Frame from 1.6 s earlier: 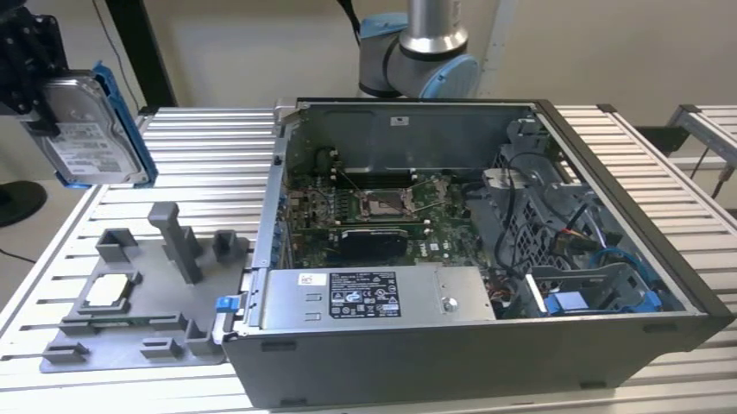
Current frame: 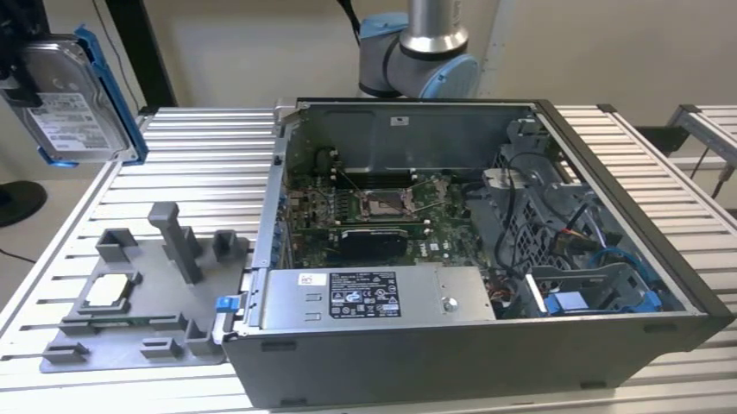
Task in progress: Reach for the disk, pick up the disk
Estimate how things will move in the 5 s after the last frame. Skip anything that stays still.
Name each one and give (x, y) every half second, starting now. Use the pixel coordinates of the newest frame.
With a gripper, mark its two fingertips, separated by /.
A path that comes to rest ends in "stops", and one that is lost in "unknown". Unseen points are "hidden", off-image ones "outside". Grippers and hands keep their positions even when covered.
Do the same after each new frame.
hard disk in blue caddy: (73, 99) (67, 89) (61, 79) (55, 69) (49, 57) (43, 48) (38, 40) (44, 41) (50, 42) (56, 42) (73, 45)
gripper: (40, 97)/(40, 97) (34, 87)/(34, 87) (28, 76)/(28, 76) (21, 65)/(21, 65) (14, 53)/(14, 53) (9, 44)/(9, 44) (3, 34)/(3, 34) (3, 34)/(3, 34) (3, 35)/(3, 35) (21, 38)/(21, 38) (49, 41)/(49, 41)

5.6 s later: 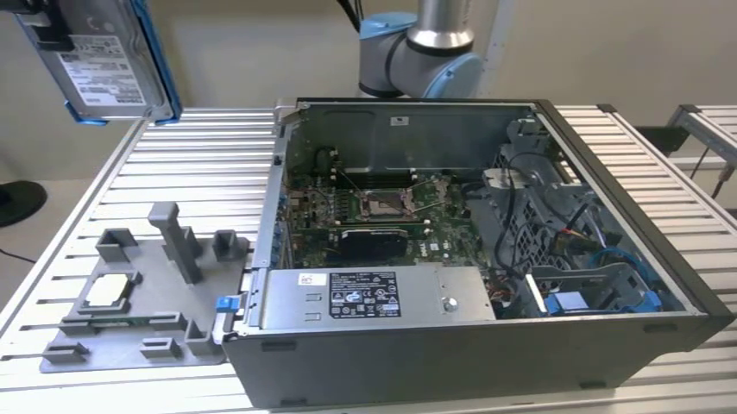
hard disk in blue caddy: (101, 49) (124, 52) (147, 55) (170, 57) (193, 60) (215, 62) (238, 64) (261, 65) (284, 67) (307, 67) (330, 68)
gripper: (83, 45)/(83, 45) (109, 48)/(109, 48) (132, 51)/(132, 51) (158, 54)/(158, 54) (183, 57)/(183, 57) (208, 59)/(208, 59) (232, 61)/(232, 61) (256, 62)/(256, 62) (279, 63)/(279, 63) (302, 64)/(302, 64) (325, 65)/(325, 65)

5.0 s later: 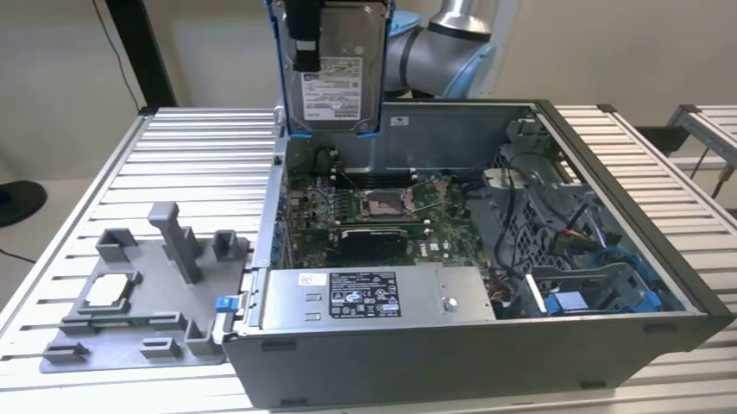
hard disk in blue caddy: (330, 68) (353, 68) (375, 69) (398, 70) (420, 71) (439, 71) (459, 73) (479, 74) (500, 74) (521, 75) (541, 76)
gripper: (325, 65)/(325, 65) (347, 66)/(347, 66) (369, 67)/(369, 67) (390, 68)/(390, 68) (411, 69)/(411, 69) (433, 70)/(433, 70) (453, 71)/(453, 71) (473, 72)/(473, 72) (493, 73)/(493, 73) (513, 74)/(513, 74) (533, 75)/(533, 75)

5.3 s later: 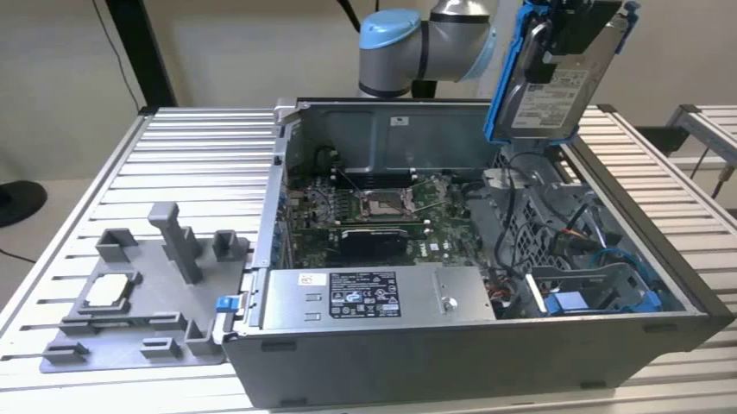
hard disk in blue caddy: (554, 76) (565, 76) (575, 76) (578, 78) (583, 83) (588, 89) (592, 95) (596, 101) (600, 107) (605, 114) (611, 120)
gripper: (544, 76)/(544, 76) (560, 77)/(560, 77) (563, 77)/(563, 77) (565, 78)/(565, 78) (570, 84)/(570, 84) (575, 92)/(575, 92) (576, 99)/(576, 99) (580, 106)/(580, 106) (585, 112)/(585, 112) (589, 119)/(589, 119) (595, 127)/(595, 127)

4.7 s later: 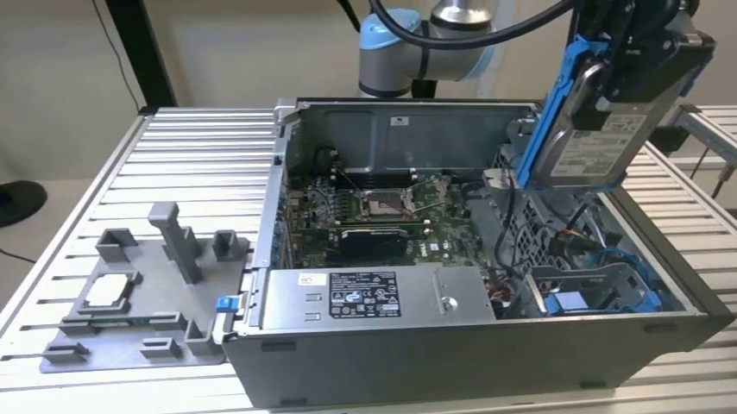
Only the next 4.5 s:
hard disk in blue caddy: (607, 116) (613, 123) (620, 131) (628, 140) (638, 156) (650, 172) (659, 184) stops
gripper: (591, 122)/(591, 122) (597, 130)/(597, 130) (604, 138)/(604, 138) (614, 150)/(614, 150) (624, 163)/(624, 163) (636, 178)/(636, 178) (648, 193)/(648, 193) stops

